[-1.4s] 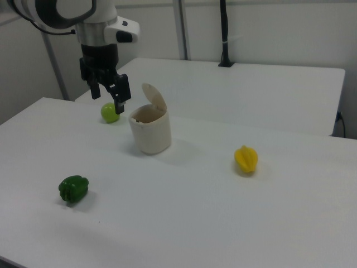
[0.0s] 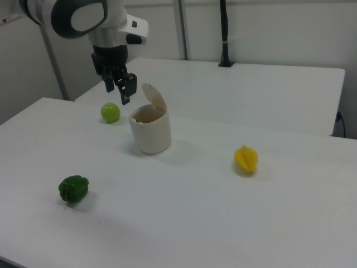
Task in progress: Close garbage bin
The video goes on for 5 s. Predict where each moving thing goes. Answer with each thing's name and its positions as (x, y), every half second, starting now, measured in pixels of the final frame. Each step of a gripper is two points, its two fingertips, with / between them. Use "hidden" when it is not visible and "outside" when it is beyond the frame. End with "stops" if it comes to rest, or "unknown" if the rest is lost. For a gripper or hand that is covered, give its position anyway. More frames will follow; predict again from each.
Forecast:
gripper: (127, 102)/(112, 91) (125, 96)/(124, 96) (134, 76)/(134, 75) (154, 67)/(153, 67) (164, 72)/(163, 72) (160, 83)/(160, 83) (153, 100)/(153, 100) (146, 111)/(146, 111) (155, 114)/(155, 114) (156, 116)/(155, 116) (156, 118)/(156, 117)

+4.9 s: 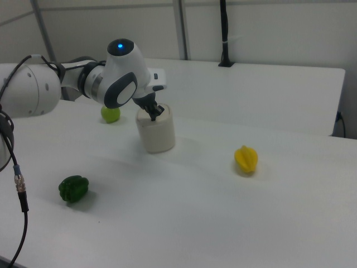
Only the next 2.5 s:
gripper: (156, 118)/(156, 117) (154, 111)/(154, 111) (138, 116)/(134, 114) (128, 120)/(116, 115) (118, 123)/(96, 112) (118, 123)/(97, 112)

